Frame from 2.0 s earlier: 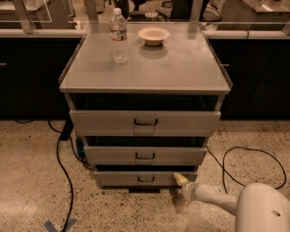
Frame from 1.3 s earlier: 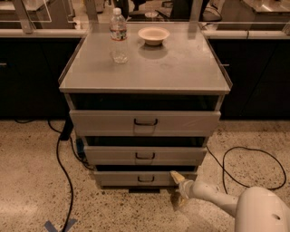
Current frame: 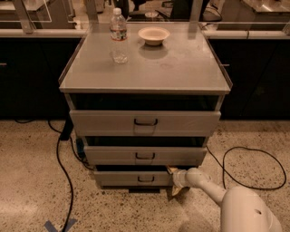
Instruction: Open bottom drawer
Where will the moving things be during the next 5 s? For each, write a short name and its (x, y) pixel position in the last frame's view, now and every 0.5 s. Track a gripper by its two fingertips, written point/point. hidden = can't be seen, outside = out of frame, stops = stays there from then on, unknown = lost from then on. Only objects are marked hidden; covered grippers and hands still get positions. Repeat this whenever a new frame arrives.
white gripper with yellow fingers: (167, 166)/(173, 195) (166, 168)/(170, 190) (165, 170)/(168, 185) (165, 170)/(166, 183) (165, 170)/(166, 183) (165, 172)/(167, 184) (165, 173)/(167, 185) stops

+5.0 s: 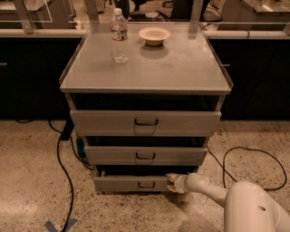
white gripper with yellow fingers: (166, 175)/(168, 187) (166, 176)/(167, 187) (166, 176)/(168, 188) (167, 177)/(169, 189) (169, 178)/(170, 189) (170, 179)/(172, 189) (170, 180)/(172, 190) (170, 181)/(172, 191) (170, 183)/(172, 193) (171, 184)/(173, 194) (171, 185)/(173, 195)

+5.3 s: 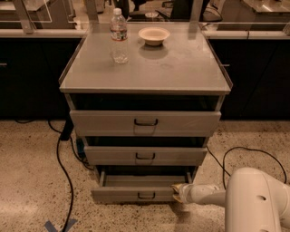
grey drawer with black handle: (145, 185) (145, 186) (145, 187) (144, 188) (145, 189) (145, 189) (145, 190) stops
white gripper with yellow fingers: (172, 186)/(173, 196) (173, 187)/(174, 197) (173, 188)/(174, 198) (173, 191)/(175, 200) (173, 192)/(175, 201) (173, 192)/(175, 202) (174, 194)/(175, 204) (174, 193)/(175, 203) (174, 194)/(175, 204) (174, 195)/(176, 205) (174, 197)/(176, 207)

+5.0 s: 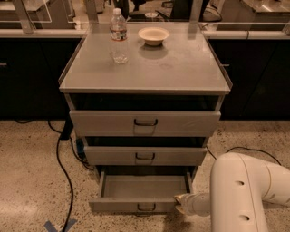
white gripper with yellow fingers: (174, 197)/(176, 207) (174, 197)/(176, 207) (174, 197)/(176, 207) (174, 198)/(176, 208) (174, 199)/(176, 209) (175, 200)/(176, 210) (175, 202)/(177, 212) (175, 202)/(177, 212) (175, 203)/(177, 213) (175, 205)/(177, 215) (175, 205)/(177, 216)

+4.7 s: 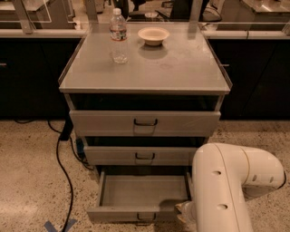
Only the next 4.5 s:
white gripper with yellow fingers: (175, 205)/(177, 216) (175, 205)/(177, 216) (175, 206)/(177, 216) (175, 207)/(177, 217) (176, 209)/(178, 219) (176, 213)/(178, 223) (177, 214)/(179, 225) (177, 214)/(179, 225) (177, 208)/(182, 229) (177, 202)/(185, 230)

